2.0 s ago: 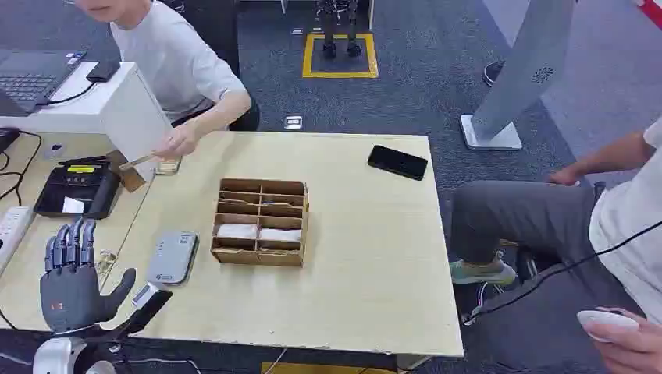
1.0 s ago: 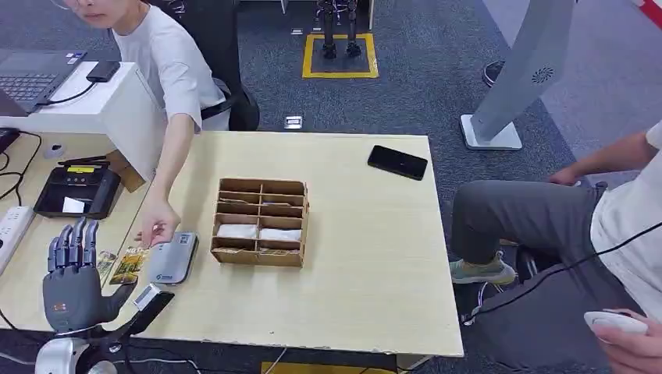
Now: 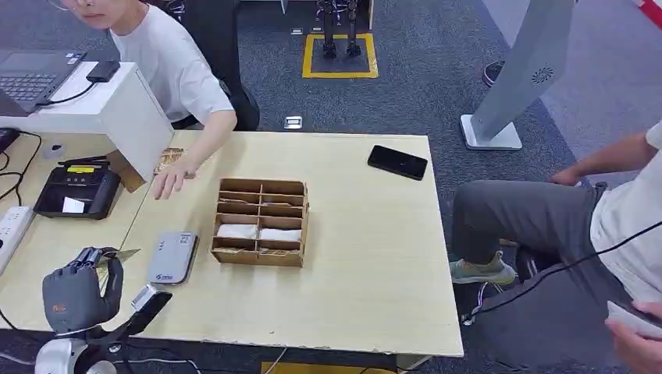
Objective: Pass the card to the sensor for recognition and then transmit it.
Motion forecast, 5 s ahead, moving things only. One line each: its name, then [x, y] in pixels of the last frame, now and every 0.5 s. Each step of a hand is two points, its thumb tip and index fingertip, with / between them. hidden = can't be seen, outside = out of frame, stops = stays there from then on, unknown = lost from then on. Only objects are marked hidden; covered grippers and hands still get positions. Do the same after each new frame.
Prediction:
yellow printed card: [117, 257] [119, 250] [121, 243] [122, 245] [130, 253] [142, 259] [150, 262] [151, 263] [150, 263] [147, 263] [144, 263]
wooden card organizer: [261, 222] [265, 228] [268, 233] stops
yellow printed card: [235, 201] [239, 207] [243, 214] stops
round white and black controller: [635, 321] [605, 326] [574, 330] [559, 322] [549, 310] [538, 307] [531, 312] [527, 314] [524, 314] stops
thin dark smartphone: hidden hidden hidden hidden hidden hidden hidden hidden [124, 58] [118, 51] [113, 44]
left robot hand: [114, 259]/[116, 251] [114, 253]/[112, 247] [114, 246]/[109, 243] [116, 248]/[108, 245] [125, 255]/[116, 252] [137, 261]/[129, 257] [146, 264]/[137, 260] [148, 266]/[139, 260] [147, 266]/[139, 259] [143, 267]/[136, 258] [139, 268]/[132, 257]
card giver's right-side hand: [156, 178]/[155, 198] [174, 176]/[177, 191] [192, 173]/[198, 185] [179, 156]/[187, 174] [168, 145]/[174, 169] stops
card giver's left-side hand: outside outside outside outside outside outside outside [99, 46]/[95, 56] [113, 41]/[109, 53] [116, 36]/[106, 48] [119, 30]/[103, 44]
operator's right-side hand with watch: [633, 304]/[607, 322] [603, 309]/[577, 331] [573, 314]/[548, 339] [558, 307]/[533, 330] [549, 297]/[523, 318] [537, 295]/[514, 316] [530, 299]/[508, 321] [524, 300]/[505, 323] [521, 300]/[502, 323] [520, 299]/[501, 321] [520, 297]/[499, 319]

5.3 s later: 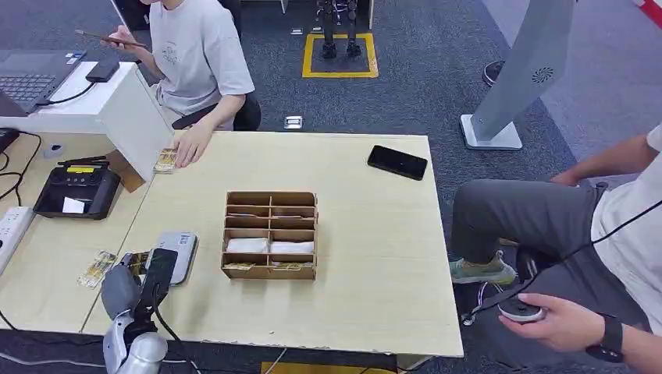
yellow printed card: [143, 263] [146, 266] [151, 260] [109, 205] [72, 139] [91, 122] [91, 125] [98, 131] [122, 140] [146, 149] [164, 157]
round white and black controller: [521, 309] [538, 306] [606, 280] [607, 230] [561, 195] [535, 194] [522, 194] [542, 215] [572, 204] [603, 193] [619, 187]
thin dark smartphone: [110, 39] [118, 55] [114, 58] [111, 57] [109, 58] [107, 60] [106, 60] [95, 52] [98, 50] stops
left robot hand: [137, 269]/[130, 256] [140, 271]/[135, 260] [146, 264]/[137, 257] [103, 212]/[91, 208] [66, 147]/[57, 140] [87, 127]/[85, 117] [86, 129]/[84, 119] [102, 137]/[93, 115] [161, 179]/[160, 145] [219, 221]/[228, 175] [266, 255]/[282, 200]
card giver's right-side hand: [172, 146]/[175, 165] [172, 146]/[175, 164] [173, 146]/[176, 165] [175, 142]/[177, 162] [170, 126]/[170, 142] [149, 95]/[151, 116] [119, 110]/[126, 139] [114, 124]/[110, 134] [133, 131]/[132, 142] [152, 138]/[154, 151] [167, 144]/[172, 158]
card giver's left-side hand: [121, 27]/[101, 41] [106, 43]/[105, 56] [108, 47]/[107, 57] [110, 44]/[105, 54] [106, 45]/[104, 54] [98, 45]/[100, 56] [98, 44]/[100, 56] [93, 42]/[87, 54] [95, 38]/[91, 53] [97, 33]/[95, 52] [98, 30]/[96, 52]
operator's right-side hand with watch: [519, 297]/[499, 317] [537, 293]/[509, 312] [605, 258]/[580, 284] [613, 212]/[585, 228] [577, 187]/[540, 187] [553, 188]/[513, 186] [540, 189]/[502, 186] [558, 212]/[520, 211] [585, 200]/[549, 198] [612, 187]/[578, 185] [626, 181]/[593, 179]

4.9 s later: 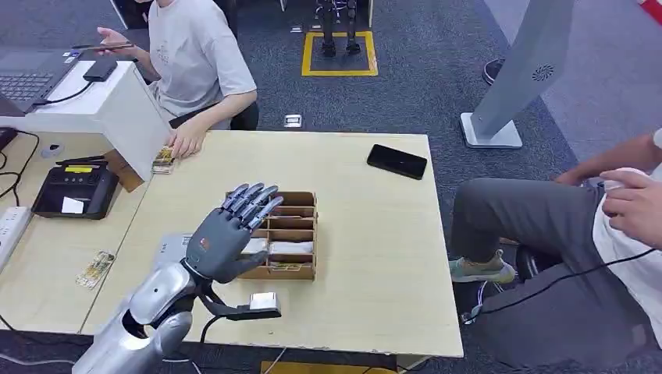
round white and black controller: [627, 184] [588, 201] [586, 202] [585, 203] [583, 204] [588, 201] [593, 197] [602, 191] [611, 184] stops
left robot hand: [266, 254]/[281, 199] [269, 258]/[286, 205] [260, 253]/[274, 199] [250, 247]/[263, 193] [243, 243]/[252, 189] [242, 245]/[251, 189] [240, 245]/[249, 189] [237, 243]/[245, 186] [234, 241]/[241, 183] [234, 241]/[240, 183] [237, 247]/[245, 188]
card giver's left-side hand: [98, 29]/[98, 52] [95, 36]/[85, 52] [94, 39]/[88, 53] [92, 42]/[91, 55] [93, 41]/[95, 54] [102, 34]/[97, 47] [109, 29]/[99, 41] stops
operator's right-side hand with watch: [634, 178]/[601, 175] [596, 195]/[561, 196] [594, 196]/[559, 197] [593, 197]/[558, 199] [592, 198]/[555, 199] [595, 196]/[559, 197] [599, 192]/[565, 193] [608, 187]/[574, 186] [616, 182]/[583, 179] stops

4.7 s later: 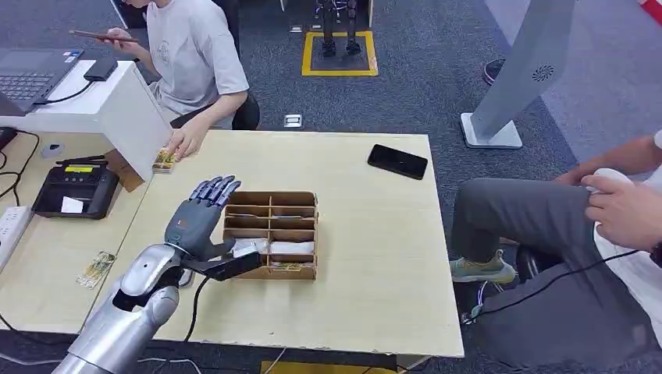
round white and black controller: [609, 184] [608, 185] [603, 186] [597, 184] [591, 184] [590, 187] [590, 189] [592, 189] [596, 189] [603, 186] [611, 183]
thin dark smartphone: [104, 36] [106, 37] [106, 36] [107, 37] [108, 37] [106, 38] [103, 43] [101, 50] hidden hidden [116, 57]
left robot hand: [234, 241]/[240, 183] [239, 251]/[248, 192] [239, 250]/[249, 189] [237, 248]/[247, 185] [236, 247]/[247, 182] [238, 246]/[248, 182] [239, 246]/[248, 182] [239, 245]/[248, 184] [238, 242]/[248, 190] [236, 233]/[246, 201] [234, 225]/[245, 211]
card giver's right-side hand: [167, 145]/[165, 156] [167, 145]/[165, 156] [167, 146]/[165, 157] [168, 146]/[167, 157] [170, 146]/[169, 157] [172, 145]/[171, 157] [176, 143]/[174, 154] [178, 142]/[176, 152] [176, 140]/[177, 151] [176, 138]/[178, 148] [177, 135]/[180, 145]
card giver's left-side hand: [110, 31]/[101, 40] [117, 29]/[102, 41] [121, 27]/[102, 40] [124, 28]/[104, 42] [127, 28]/[105, 42] [122, 29]/[104, 43] [112, 32]/[101, 48] [113, 36]/[99, 53] outside outside [112, 49]/[112, 59]
operator's right-side hand with watch: [615, 183]/[581, 180] [614, 184]/[581, 181] [610, 184]/[577, 182] [604, 183]/[571, 181] [600, 183]/[567, 181] [598, 186]/[565, 184] [600, 188]/[567, 187] [601, 188]/[569, 188] [604, 188]/[572, 187] [610, 185]/[577, 183] [617, 182]/[583, 179]

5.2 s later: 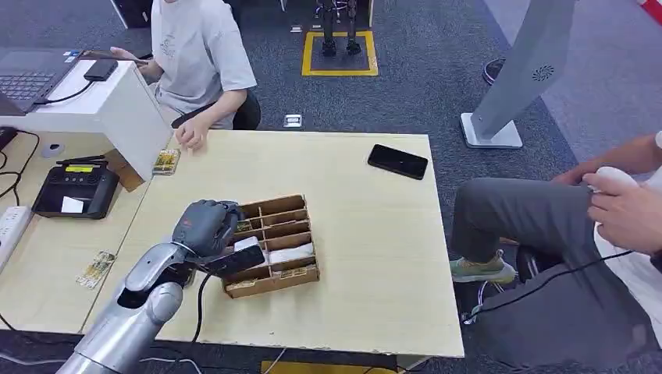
round white and black controller: [613, 182] [650, 169] hidden [641, 162] [615, 159] [587, 169] [582, 175] [586, 177] [615, 166] [630, 160] [631, 160]
left robot hand: [234, 222]/[244, 215] [236, 237]/[248, 185] [243, 238]/[246, 171] [247, 245]/[252, 177] [269, 250]/[281, 187] [278, 251]/[292, 190] [280, 243]/[291, 183] [281, 235]/[288, 175] [280, 236]/[288, 178] [279, 238]/[289, 179] [275, 240]/[289, 179]
card giver's right-side hand: [177, 134]/[181, 144] [177, 134]/[182, 142] [181, 116]/[181, 124] [143, 66]/[134, 64] [132, 41]/[112, 42] [139, 39]/[114, 42] [143, 43]/[121, 46] [144, 46]/[126, 51] [136, 42]/[124, 50] [129, 40]/[120, 49] [129, 42]/[119, 50]
card giver's left-side hand: [112, 49]/[112, 59] [113, 40]/[112, 55] [115, 38]/[112, 54] [118, 44]/[114, 56] [117, 46]/[113, 57] [120, 46]/[113, 57] [125, 46]/[115, 55] stops
operator's right-side hand with watch: [619, 181]/[584, 178] [652, 166]/[628, 165] outside [648, 157]/[617, 156] [624, 154]/[591, 154] [596, 165]/[562, 166] [591, 171]/[556, 172] [596, 173]/[561, 174] [623, 163]/[590, 162] [638, 157]/[606, 155] [638, 158]/[606, 156]

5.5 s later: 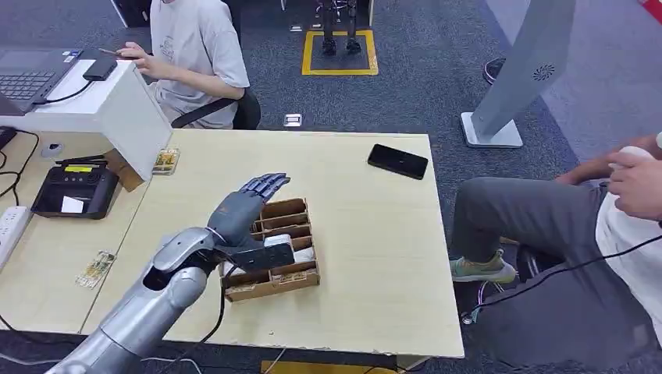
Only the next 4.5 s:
round white and black controller: [632, 161] [627, 163] [621, 166] [618, 167] [618, 167] [620, 168] [624, 169] [651, 153] hidden hidden
left robot hand: [272, 242]/[289, 180] [273, 243]/[290, 181] [274, 245]/[292, 182] [275, 246]/[293, 184] [276, 248]/[293, 186] [281, 235]/[288, 198] [279, 222]/[286, 215] [279, 221]/[286, 218] [267, 202]/[276, 204] [263, 192]/[273, 196]
card giver's right-side hand: [129, 44]/[117, 52] [132, 46]/[119, 53] [134, 47]/[121, 55] [135, 48]/[122, 56] [134, 48]/[123, 55] [135, 49]/[125, 56] [139, 52]/[129, 59] stops
operator's right-side hand with watch: [639, 159]/[607, 157] [634, 161]/[602, 159] [629, 162]/[597, 162] [626, 163]/[594, 163] [626, 163]/[594, 163] [629, 165]/[598, 165] [631, 166]/[600, 166] [654, 150]/[630, 150] outside outside

